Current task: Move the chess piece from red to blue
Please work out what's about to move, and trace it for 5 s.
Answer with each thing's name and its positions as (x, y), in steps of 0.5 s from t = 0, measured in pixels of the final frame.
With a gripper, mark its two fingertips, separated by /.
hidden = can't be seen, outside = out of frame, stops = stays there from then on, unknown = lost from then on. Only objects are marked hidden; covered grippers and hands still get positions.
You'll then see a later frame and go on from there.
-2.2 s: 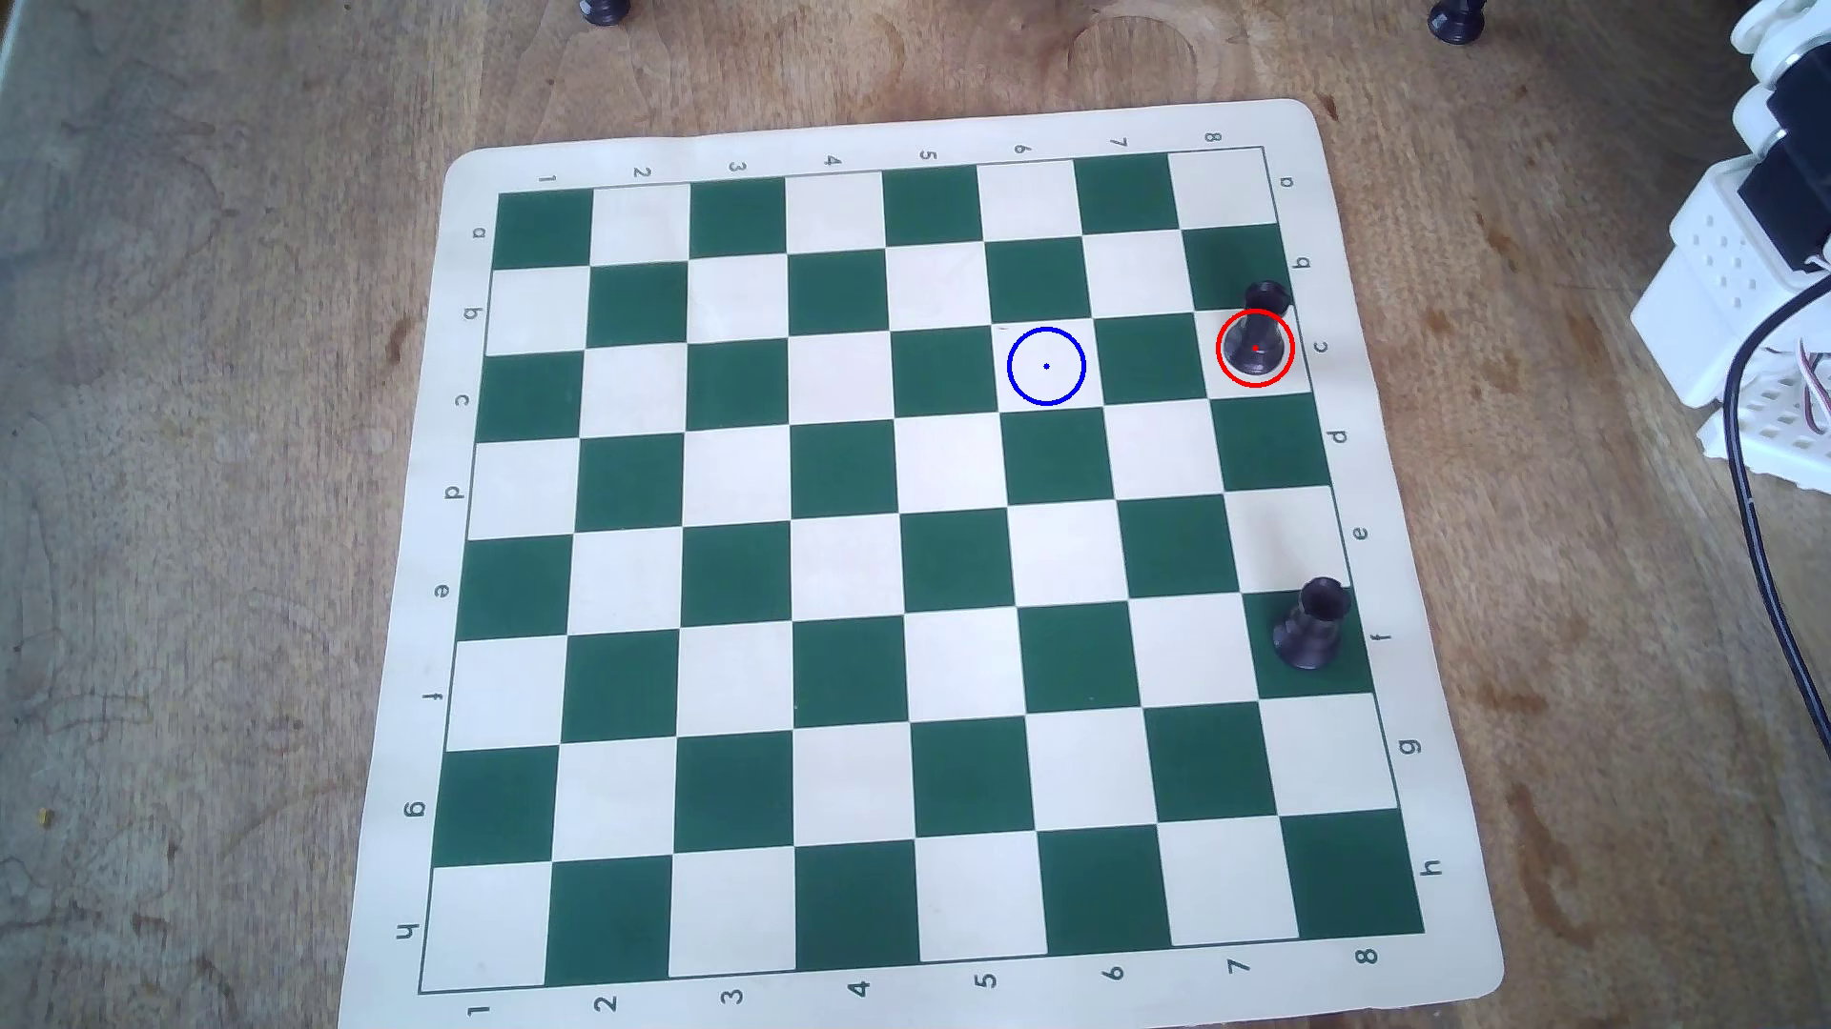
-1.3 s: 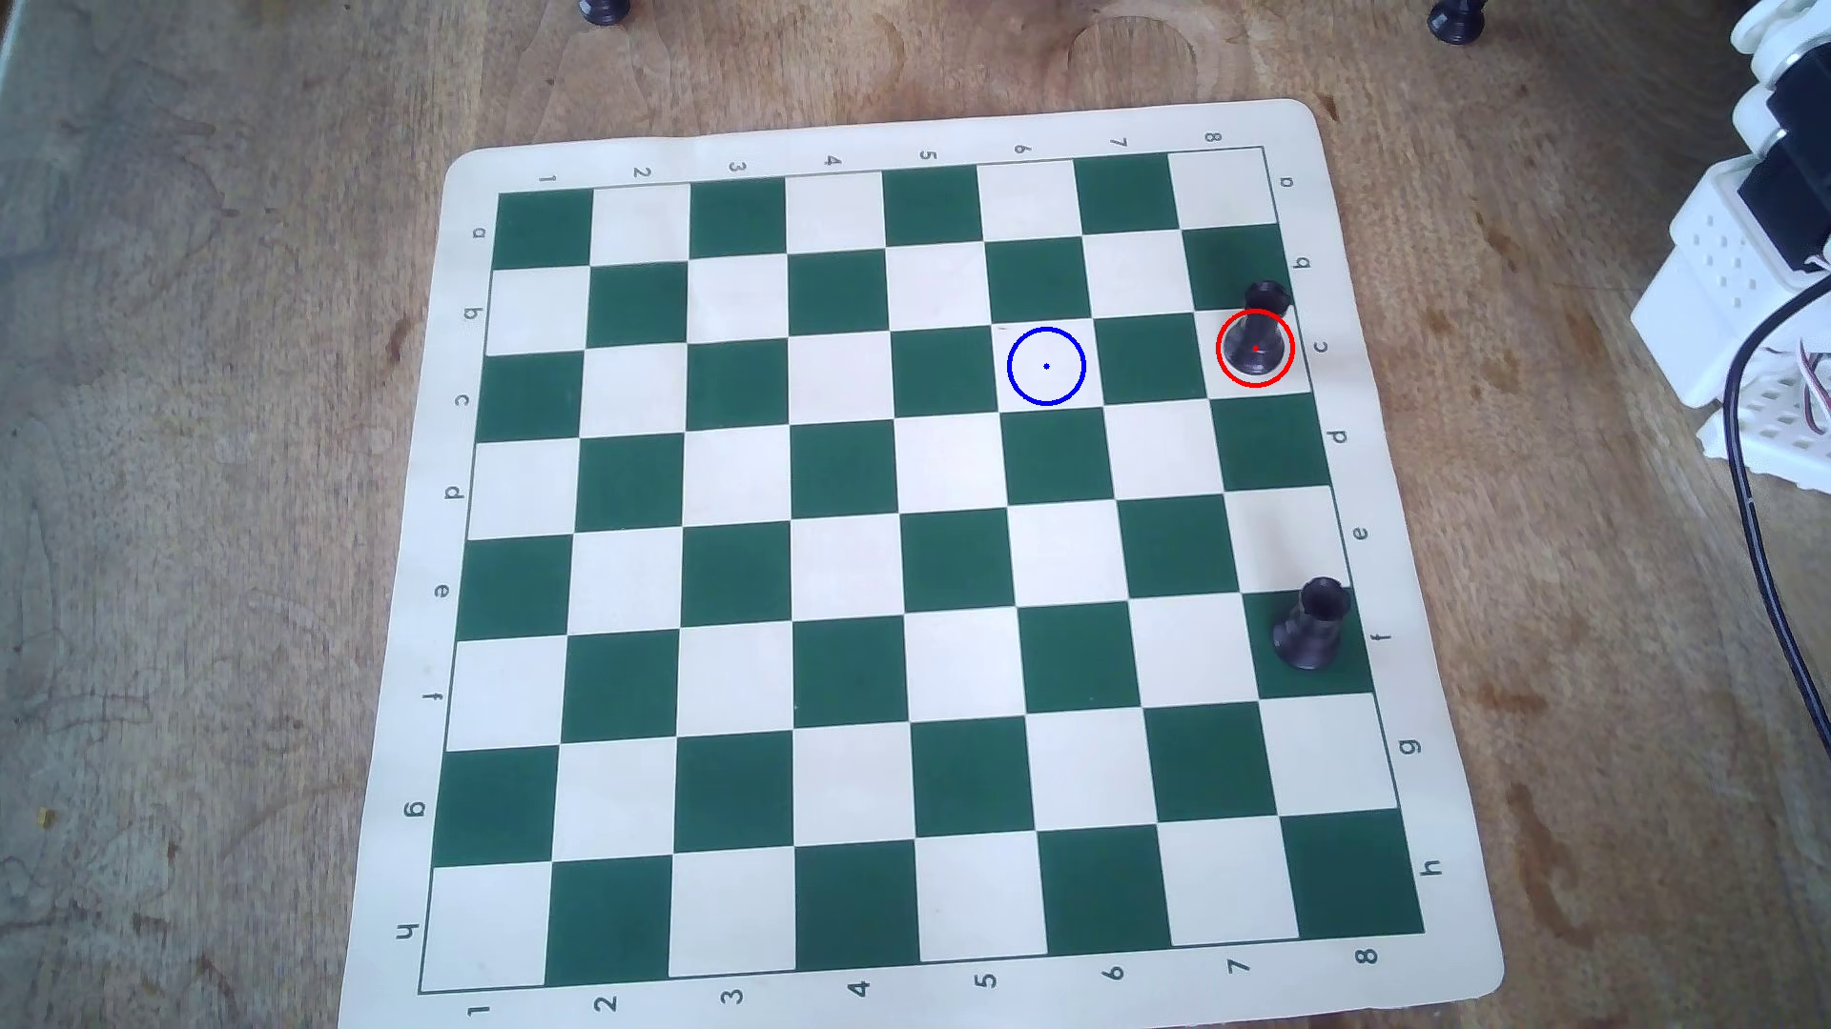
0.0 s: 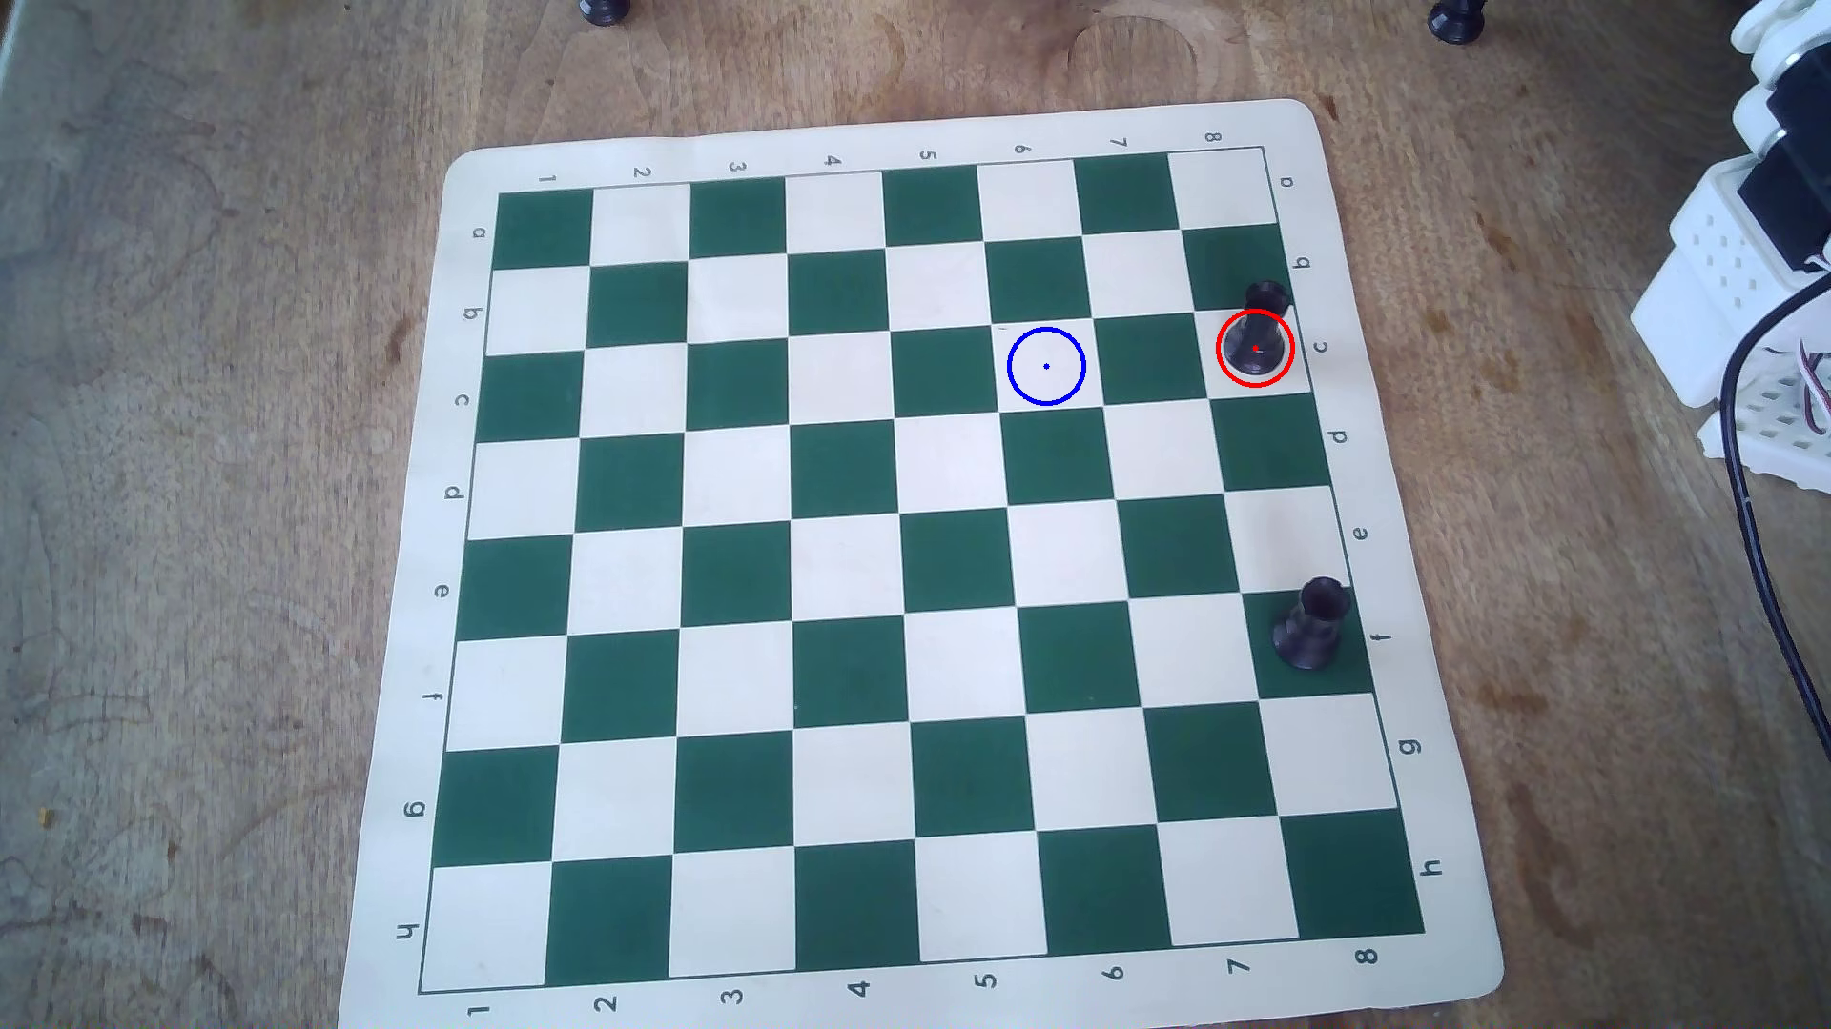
gripper: outside outside outside outside (1310, 101)/outside (1327, 228)/(1339, 153) (1376, 344)/(1382, 282) (1333, 360)/(1342, 296) (1253, 319)/(1265, 242) (1206, 298)/(1215, 235) (1219, 326)/(1228, 261)

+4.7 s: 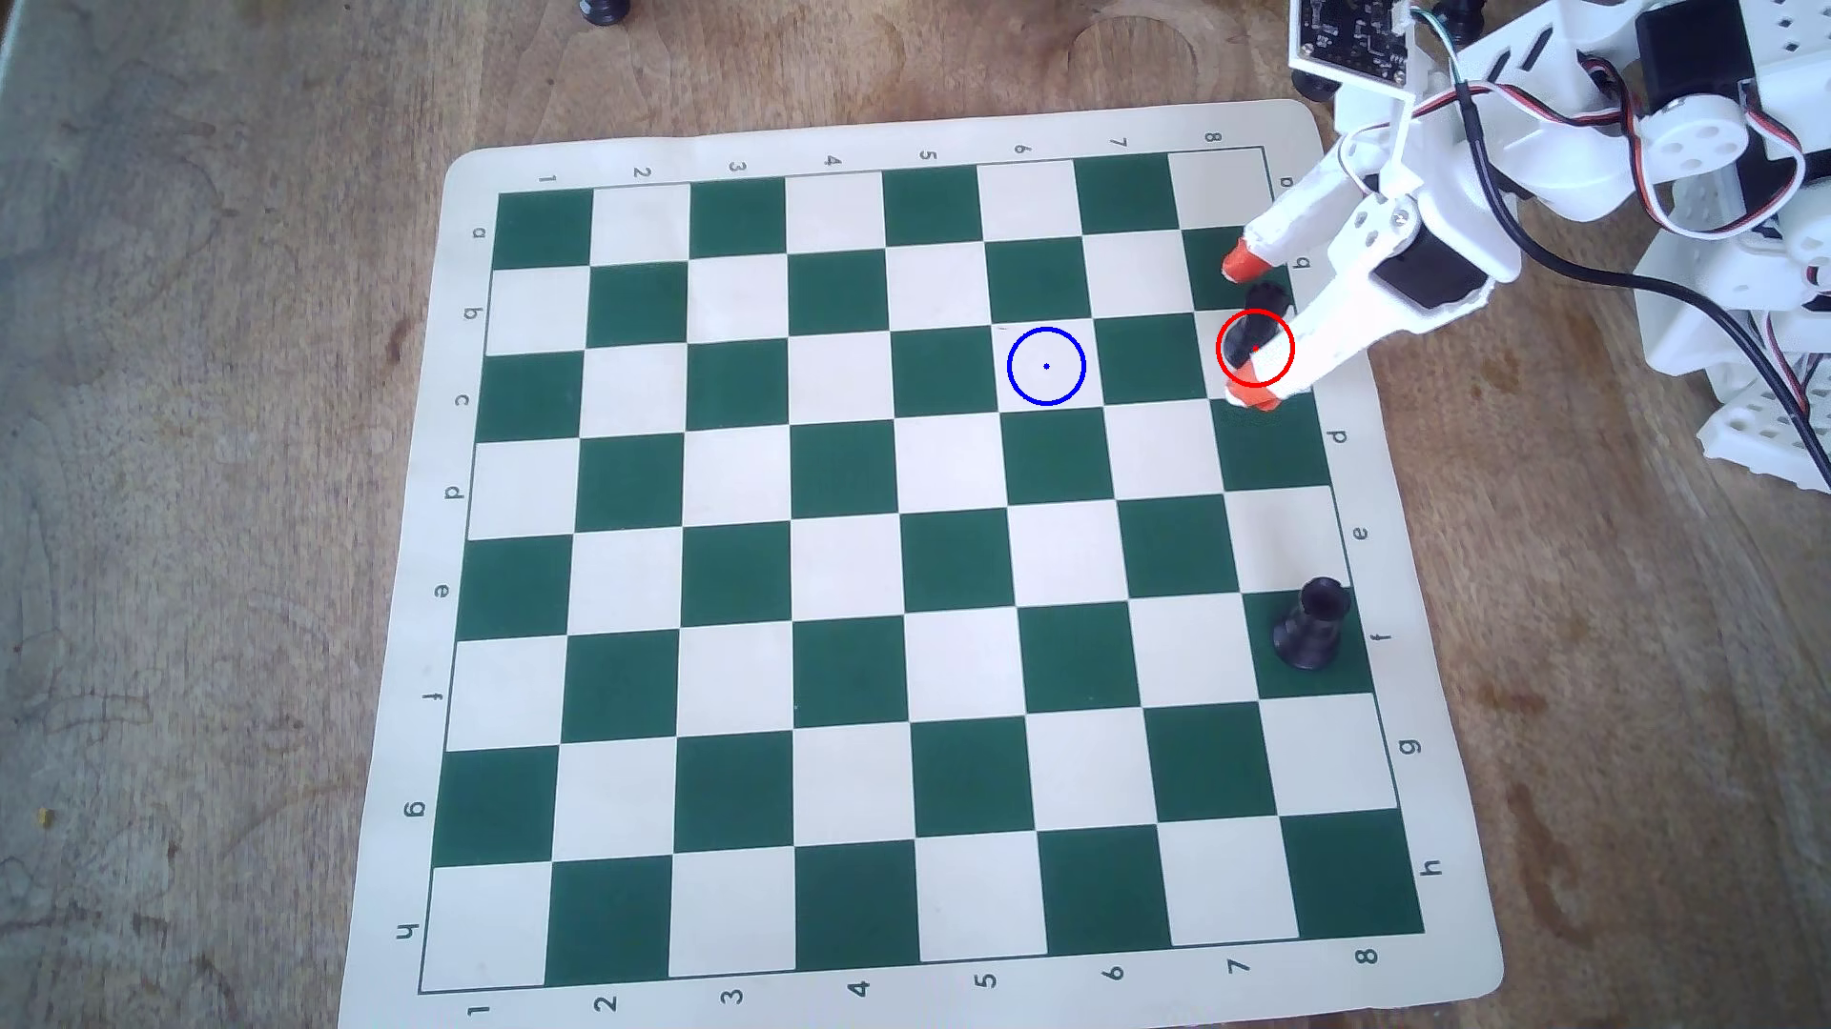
black chess rook: (1259, 329) (1261, 318) (1234, 314) (1166, 320) (1097, 325) (1056, 330) stops
gripper: (1205, 313)/(1214, 245) (1216, 319)/(1223, 269) (1220, 317)/(1222, 302) (1234, 270)/(1235, 255) (1063, 255)/(1065, 239) (1004, 342)/(1007, 328) (1020, 372)/(1023, 358) (1014, 352)/(1019, 333) (1025, 351)/(1043, 284) (1111, 263)/(1118, 223) outside

